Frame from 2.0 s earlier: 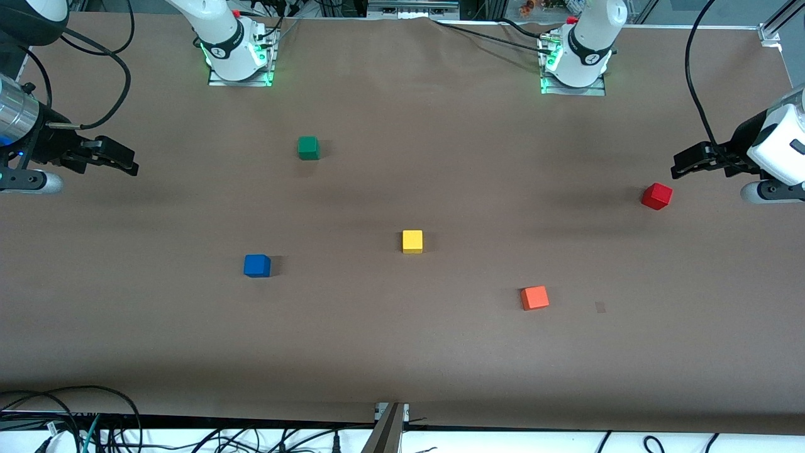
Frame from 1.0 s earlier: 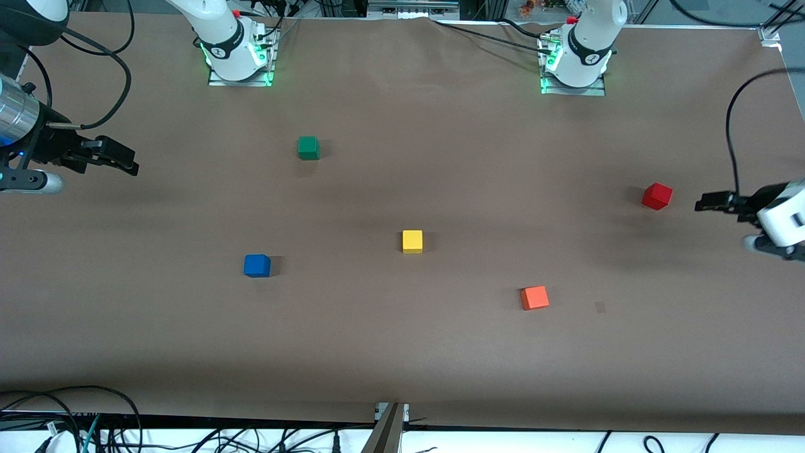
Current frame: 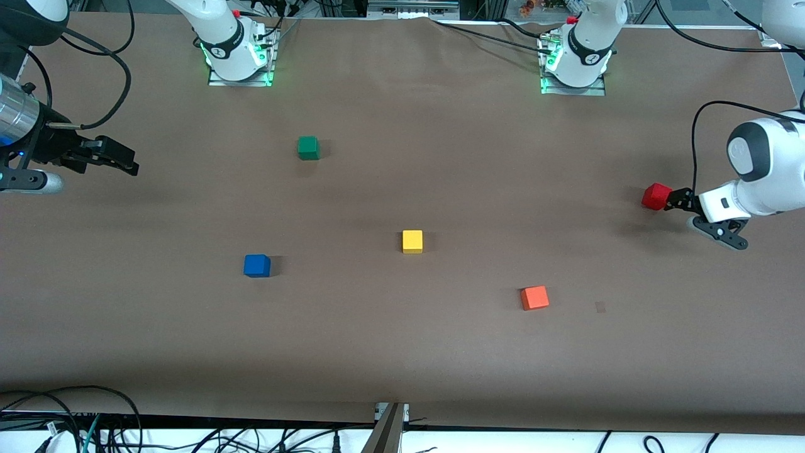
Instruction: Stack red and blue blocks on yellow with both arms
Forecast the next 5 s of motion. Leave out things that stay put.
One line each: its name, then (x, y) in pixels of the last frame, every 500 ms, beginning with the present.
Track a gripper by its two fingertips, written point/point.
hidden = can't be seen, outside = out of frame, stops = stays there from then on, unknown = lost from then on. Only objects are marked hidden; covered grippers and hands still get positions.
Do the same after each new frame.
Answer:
red block: (657, 196) (657, 196) (657, 196) (655, 197) (621, 206) (558, 222) (498, 234) (453, 226) (415, 220) (413, 226) (413, 232)
robot's left gripper: (668, 208)/(699, 224) (653, 194)/(682, 209) (646, 186)/(675, 201) (649, 186)/(667, 195) (650, 201)/(667, 210) (604, 229)/(625, 238) (481, 224)/(502, 227) (415, 219)/(436, 220) (402, 219)/(423, 219) (402, 228)/(422, 228) (400, 228)/(422, 228)
robot's right gripper: (87, 169)/(135, 171) (87, 169)/(135, 171) (87, 169)/(135, 171) (87, 169)/(135, 171) (87, 169)/(135, 171) (87, 169)/(135, 171) (87, 169)/(135, 171) (87, 169)/(135, 171) (94, 182)/(141, 183) (164, 233)/(206, 231) (226, 278)/(261, 276)

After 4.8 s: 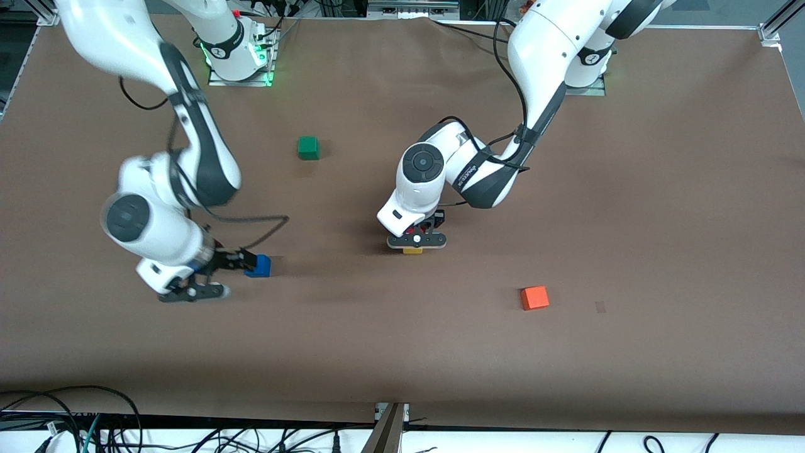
blue block: (257, 266) (257, 266) (257, 266) (258, 266) (270, 266) (346, 239) (384, 226) (405, 219) (410, 221) (411, 225) (411, 228)
robot's left gripper: (401, 228)/(421, 228) (400, 231)/(434, 230) (441, 250)/(480, 245) (553, 273)/(598, 266) (669, 237)/(718, 232) (690, 187)/(741, 180) (677, 182)/(726, 175) stops
robot's right gripper: (213, 272)/(250, 269) (234, 277)/(267, 277) (237, 268)/(269, 267) (244, 266)/(265, 265) (258, 266)/(278, 265) (331, 244)/(353, 243) (402, 211)/(424, 211) (401, 218)/(422, 218) (400, 222)/(421, 222) (401, 227)/(422, 226) (395, 227)/(430, 226)

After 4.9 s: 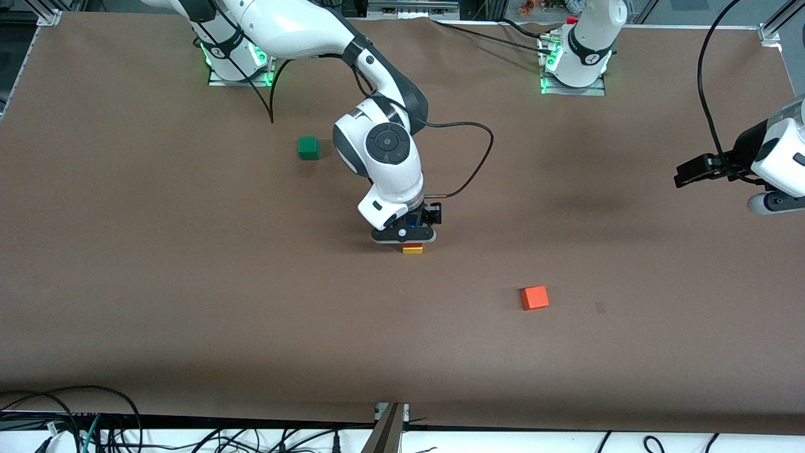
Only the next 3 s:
robot's right gripper: (397, 227)/(427, 226) (369, 243)/(408, 245) (228, 230)/(270, 238) (137, 184)/(180, 190) (132, 167)/(174, 173) (122, 167)/(165, 171) (107, 167)/(150, 171)

